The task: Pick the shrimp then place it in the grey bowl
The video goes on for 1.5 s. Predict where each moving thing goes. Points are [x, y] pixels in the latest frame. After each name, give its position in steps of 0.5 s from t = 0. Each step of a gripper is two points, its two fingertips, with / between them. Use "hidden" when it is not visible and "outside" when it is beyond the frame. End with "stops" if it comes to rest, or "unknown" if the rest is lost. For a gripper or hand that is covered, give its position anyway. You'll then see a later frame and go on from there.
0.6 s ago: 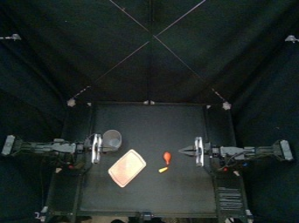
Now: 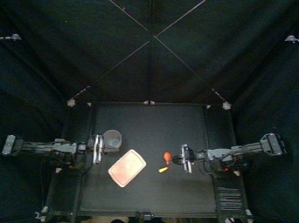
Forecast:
right gripper: [171, 159]/[172, 162] [165, 156]/[165, 170] [165, 159]/[167, 173] [171, 163]/[173, 176]

